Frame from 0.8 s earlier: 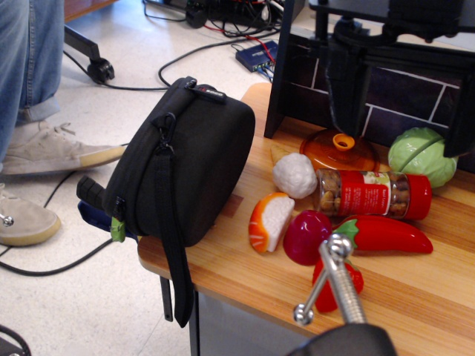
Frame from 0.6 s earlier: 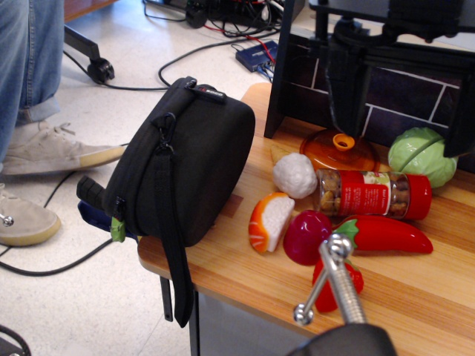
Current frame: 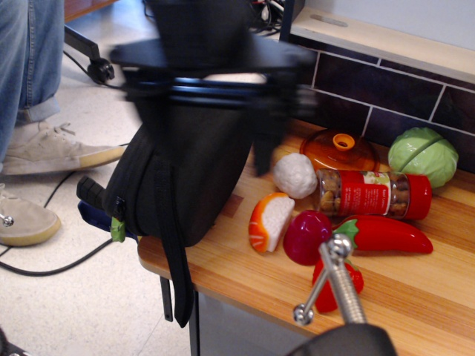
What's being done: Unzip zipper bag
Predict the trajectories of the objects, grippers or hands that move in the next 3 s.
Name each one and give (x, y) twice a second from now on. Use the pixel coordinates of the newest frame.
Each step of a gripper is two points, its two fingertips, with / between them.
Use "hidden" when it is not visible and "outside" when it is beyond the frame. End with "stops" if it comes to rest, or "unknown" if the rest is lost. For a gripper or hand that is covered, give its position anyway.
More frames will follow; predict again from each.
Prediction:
black robot gripper: (171, 163)/(261, 174) (70, 221)/(138, 242) (70, 225)/(129, 250) (70, 229)/(120, 257) (92, 241)/(115, 255) (104, 232)/(118, 240) (128, 171)/(141, 177)

